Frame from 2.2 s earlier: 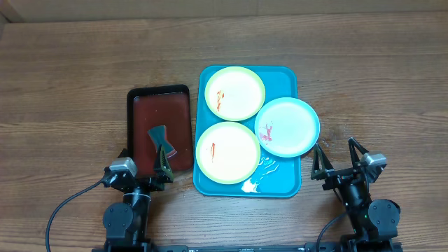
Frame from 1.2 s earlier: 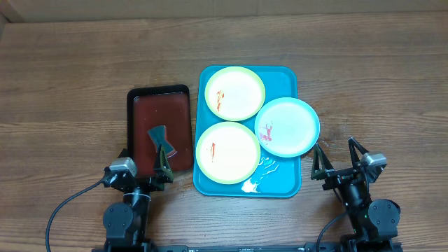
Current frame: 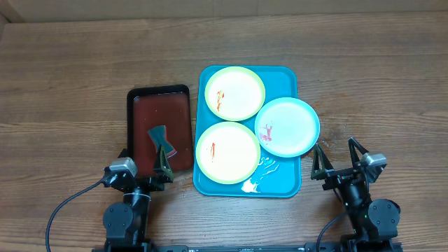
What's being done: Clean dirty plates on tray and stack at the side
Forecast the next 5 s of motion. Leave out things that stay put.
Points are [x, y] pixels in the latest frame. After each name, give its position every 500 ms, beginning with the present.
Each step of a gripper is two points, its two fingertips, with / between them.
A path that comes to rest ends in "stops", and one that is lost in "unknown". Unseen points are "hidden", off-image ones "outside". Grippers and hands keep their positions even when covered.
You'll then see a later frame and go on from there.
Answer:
robot's left gripper: [126, 151]/[160, 146] [125, 151]/[159, 146] [131, 149]/[164, 147] [132, 149]/[165, 147] [118, 139]/[155, 136] [124, 116]/[162, 106] [134, 124]/[170, 117] [144, 127]/[171, 122] [165, 134]/[185, 130] [156, 153]/[170, 149] [171, 147]/[171, 147]
robot's right gripper: [315, 147]/[348, 140] [315, 147]/[348, 140] [312, 148]/[345, 140] [311, 149]/[343, 141] [313, 150]/[346, 139] [308, 108]/[341, 110] [266, 154]/[282, 153] [260, 156]/[263, 156] [262, 152]/[263, 152] stops

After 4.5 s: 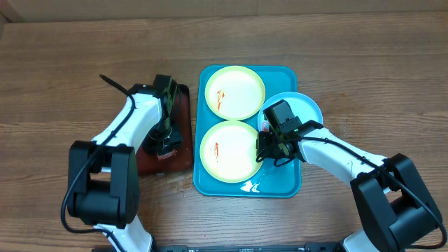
yellow plate: [232, 151] [232, 150] [233, 150] [234, 151] [234, 151] [237, 150] [243, 146] [245, 144] [251, 143] stops
yellow plate: [234, 93] [235, 92] [235, 92] [236, 92] [236, 92] [237, 91] [240, 87] [240, 85] stops
light blue plate: [290, 121] [290, 120] [290, 120] [291, 120] [291, 120] [294, 118] [299, 115] [300, 115] stops
green and pink sponge: [162, 143] [168, 141] [176, 127] [214, 139] [226, 144] [228, 148] [241, 154] [227, 140] [246, 141] [239, 145] [211, 132]
robot's left gripper: [156, 153]/[170, 149] [171, 147]/[171, 147] [178, 132]/[178, 132] [243, 144]/[243, 144] [223, 151]/[223, 151] [220, 149]/[220, 149] [242, 162]/[242, 162] [219, 142]/[219, 142] [257, 151]/[257, 151] [246, 157]/[246, 157] [219, 136]/[219, 136]
robot's right gripper: [263, 151]/[263, 151] [264, 152]/[264, 152] [265, 152]/[265, 152] [266, 152]/[266, 152] [266, 152]/[266, 153] [269, 154]/[269, 154] [275, 152]/[275, 153] [276, 152]/[276, 153] [282, 151]/[282, 151] stops

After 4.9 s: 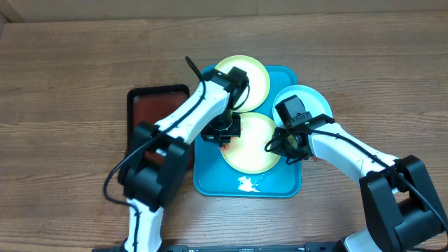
yellow plate: [251, 143] [251, 143] [253, 148] [211, 106] [160, 113] [166, 111] [169, 109] [171, 113] [226, 125] [243, 162] [248, 162]
green and pink sponge: [225, 138] [155, 109] [155, 146] [153, 142] [153, 142] [153, 142] [153, 142] [153, 142] [153, 142] [153, 142] hidden
robot's left gripper: [221, 143]/[222, 143] [154, 114]/[154, 114] [143, 142]/[156, 137] [120, 98]/[140, 87] [101, 100]/[134, 81] [100, 101]/[135, 81] [99, 101]/[135, 81] [101, 100]/[133, 83] [121, 102]/[148, 91] [173, 103]/[193, 99] [203, 117]/[212, 116]
robot's right gripper: [281, 151]/[281, 151] [281, 151]/[281, 151] [285, 150]/[285, 150] [243, 100]/[243, 100] [200, 110]/[200, 110] [200, 111]/[200, 111] [202, 110]/[202, 110] [204, 113]/[204, 113] [261, 120]/[261, 120] [274, 166]/[274, 166] [279, 155]/[288, 155]

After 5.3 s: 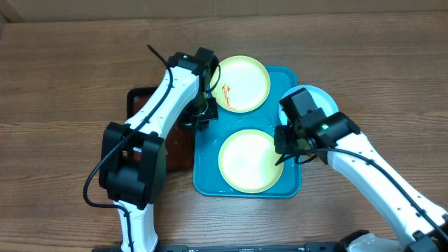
yellow plate: [251, 161] [249, 161] [249, 161] [249, 161] [249, 161] [250, 161] [249, 155] [239, 127] [219, 112] [200, 96] [209, 86]
light blue plate: [309, 114] [309, 115] [312, 117] [315, 119] [318, 122] stops
black tray of red liquid: [160, 130] [158, 130] [153, 130] [148, 131] [143, 131] stops
robot's left gripper: [202, 130]/[202, 130] [192, 147]/[193, 147] [171, 134]/[183, 132] [175, 112]/[189, 110] [173, 105]/[191, 105] [188, 109]/[206, 110] [176, 114]/[191, 113] [124, 115]/[138, 108] [88, 114]/[102, 101] [78, 115]/[94, 100] [79, 115]/[95, 99]
robot's right gripper: [279, 144]/[289, 144] [279, 142]/[292, 142] [292, 131]/[312, 134] [314, 120]/[333, 130] [315, 126]/[332, 135] [279, 146]/[300, 147] [282, 164]/[283, 164] [261, 108]/[261, 108] [195, 96]/[195, 96] [174, 102]/[174, 102] [226, 85]/[226, 85]

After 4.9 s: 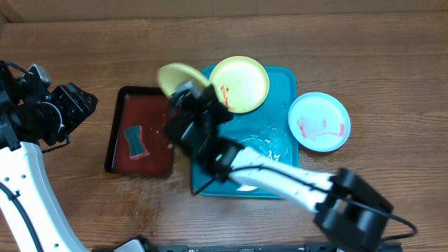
yellow plate: [184, 84] [308, 93] [404, 105] [392, 125] stops
light blue plate: [319, 122] [319, 122] [319, 122] [319, 122] [318, 122] [310, 122] [293, 119] [283, 126] [270, 134] [257, 143] [246, 149]
robot's left gripper: [79, 115]/[95, 99] [80, 114]/[97, 98] [117, 104]/[137, 94] [123, 104]/[145, 94] [135, 104]/[159, 97] [142, 105]/[166, 99] [142, 105]/[166, 99] [140, 106]/[165, 100] [140, 115]/[164, 109] [133, 114]/[162, 108] [129, 123]/[155, 116]
robot's right gripper: [216, 88]/[216, 88] [327, 69]/[327, 69] [425, 140]/[426, 141] [392, 129]/[401, 142] [336, 109]/[359, 118] [339, 120]/[340, 121] [318, 129]/[318, 129] [299, 123]/[316, 126] [312, 123]/[315, 122] [291, 147]/[291, 147] [279, 147]/[287, 148]

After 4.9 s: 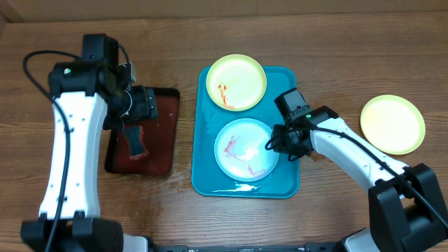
light blue plate: [246, 149] [246, 149] [246, 149] [246, 149] [246, 149] [246, 149] [246, 149] [246, 149] [247, 149] [251, 146] [252, 142]
green and pink sponge: [136, 142] [137, 143] [143, 143] [145, 143] [153, 139] [181, 123] [241, 133] [248, 146] [244, 142] [258, 157] [232, 146]
robot's left gripper: [127, 121]/[155, 113] [131, 152]/[148, 145] [143, 150]/[153, 145] [144, 142]/[145, 142] [147, 135]/[147, 135] [183, 116]/[183, 116] [250, 138]/[250, 138] [238, 147]/[238, 147] [231, 134]/[231, 134] [261, 158]/[261, 158] [227, 146]/[227, 146]
robot's right gripper: [278, 147]/[286, 149] [281, 150]/[289, 150] [281, 150]/[289, 151] [281, 151]/[289, 151] [272, 144]/[286, 144] [276, 153]/[277, 153] [277, 152]/[277, 152] [277, 152]/[277, 152] [276, 153]/[276, 153] [283, 151]/[283, 151] [283, 151]/[283, 151]

